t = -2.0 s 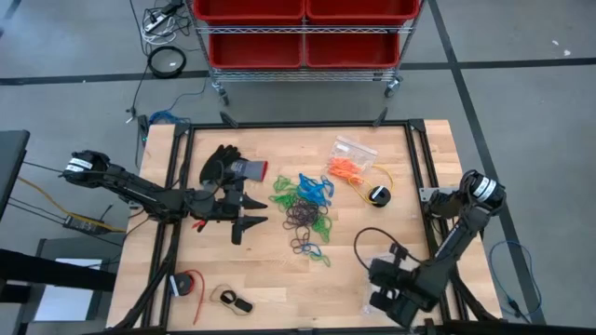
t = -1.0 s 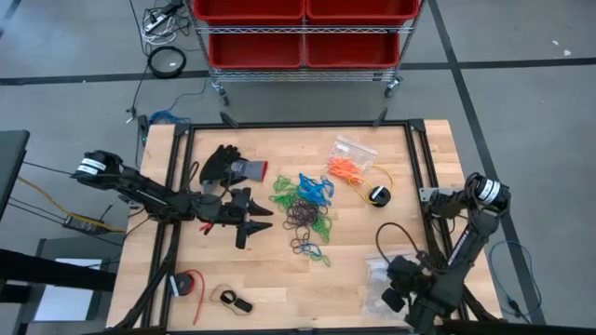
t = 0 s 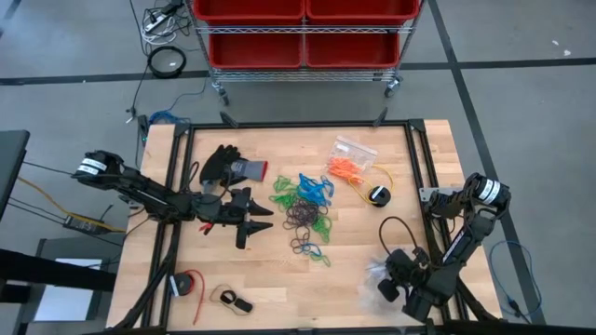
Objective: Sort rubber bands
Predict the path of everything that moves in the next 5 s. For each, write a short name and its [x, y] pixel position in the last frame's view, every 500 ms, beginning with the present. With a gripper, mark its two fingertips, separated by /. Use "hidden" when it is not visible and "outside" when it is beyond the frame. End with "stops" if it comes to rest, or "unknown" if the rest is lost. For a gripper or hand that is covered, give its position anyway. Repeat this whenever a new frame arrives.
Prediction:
empty clear zip bag: [387, 278] [372, 267] [349, 253] [314, 232] [304, 231] [304, 231] [306, 227] [305, 226] [304, 224] [303, 221] [302, 219]
robot's left gripper: [274, 214]/[273, 226] [274, 215]/[273, 226] [275, 219]/[271, 228] [288, 213]/[286, 222] [302, 215]/[300, 224] [301, 208]/[302, 216] [299, 212]/[299, 219] [296, 199]/[296, 206] stops
robot's right gripper: [389, 267]/[390, 267] [382, 259]/[382, 259] [350, 238]/[350, 238] [309, 230]/[309, 230] [305, 228]/[305, 228] [305, 229]/[305, 229] [307, 228]/[307, 228] [308, 228]/[308, 228] [305, 226]/[305, 226] [303, 225]/[303, 225] [300, 221]/[300, 221]

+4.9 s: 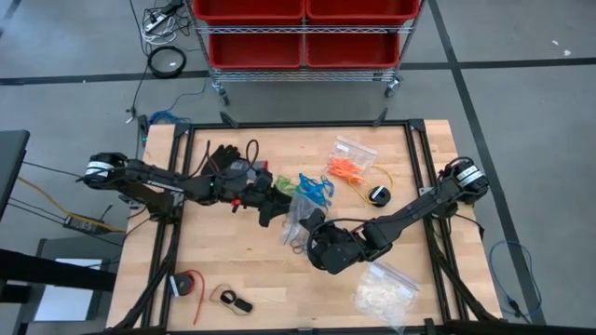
empty clear zip bag: [302, 220] [302, 219] [302, 221] [303, 216] [305, 211] [305, 208] [305, 207] [304, 207] [301, 207] [296, 208] [285, 210]
robot's left gripper: [296, 201]/[296, 209] [296, 200]/[297, 207] [291, 192]/[291, 200] [291, 202]/[289, 211] [290, 208]/[288, 217] [288, 211]/[287, 221] [288, 218]/[288, 218] [289, 218]/[289, 219] [282, 214]/[282, 214] [275, 217]/[275, 217] [275, 216]/[275, 216]
robot's right gripper: [301, 222]/[301, 222] [301, 222]/[301, 222] [302, 224]/[302, 224] [303, 221]/[303, 221] [304, 217]/[304, 217] [302, 213]/[302, 213] [302, 213]/[302, 212] [304, 213]/[306, 207] [309, 222]/[312, 212] [298, 227]/[302, 217] [285, 216]/[290, 208]

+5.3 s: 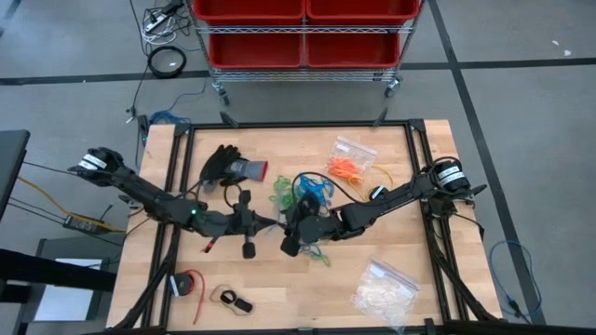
robot's right gripper: [275, 222]/[280, 213] [277, 225]/[279, 219] [275, 227]/[277, 221] [273, 226]/[274, 221] [275, 224]/[275, 224] [281, 220]/[281, 220] [276, 225]/[278, 219] [274, 222]/[277, 214] [276, 218]/[276, 217] [275, 218]/[277, 213] [273, 221]/[277, 211]

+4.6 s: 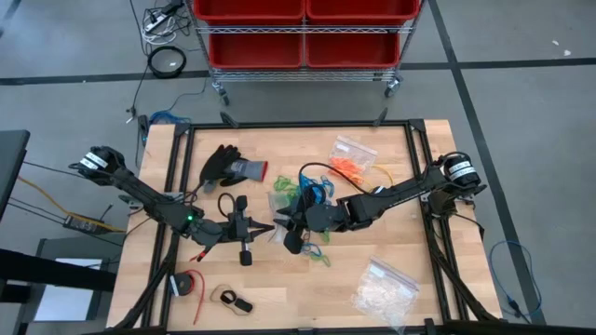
robot's left gripper: [274, 228]/[274, 228] [274, 228]/[274, 228] [274, 228]/[274, 228] [274, 228]/[274, 228] [274, 229]/[274, 229] [274, 229]/[274, 229] [274, 230]/[274, 230] [274, 230]/[274, 230] [274, 227]/[274, 229] [272, 217]/[274, 228] [270, 207]/[274, 217]
robot's right gripper: [274, 219]/[277, 212] [273, 221]/[277, 211] [274, 219]/[276, 214] [274, 216]/[275, 214] [272, 218]/[277, 208] [270, 216]/[276, 204] [274, 210]/[280, 201] [276, 207]/[277, 207] stops

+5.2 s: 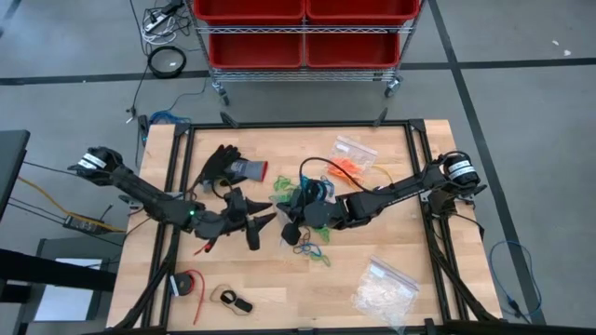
empty clear zip bag: [284, 221] [281, 219] [277, 218] [273, 218] [271, 219] stops
robot's left gripper: [273, 204]/[277, 214] [273, 200]/[277, 208] [273, 205]/[274, 207] [269, 208]/[270, 209] [268, 211]/[268, 211] [269, 212]/[269, 212] [269, 212]/[269, 213] [269, 213]/[269, 213] [269, 208]/[271, 215] [252, 211]/[254, 220] [257, 211]/[259, 220]
robot's right gripper: [278, 204]/[278, 204] [278, 203]/[278, 203] [282, 207]/[282, 207] [291, 210]/[291, 210] [282, 215]/[282, 214] [280, 214]/[281, 210] [275, 216]/[276, 210] [275, 218]/[276, 214] stops

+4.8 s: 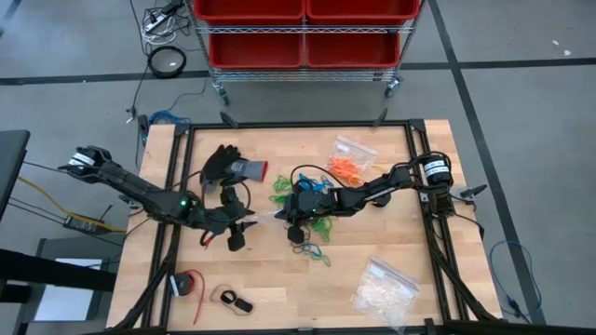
robot's left gripper: [255, 214]/[257, 223] [260, 208]/[262, 216] [259, 207]/[261, 215] [265, 210]/[266, 216] [257, 208]/[258, 214] [254, 205]/[256, 211] [258, 207]/[259, 213] [260, 208]/[261, 213] [264, 212]/[265, 217] [269, 213]/[269, 218] [269, 209]/[269, 209]

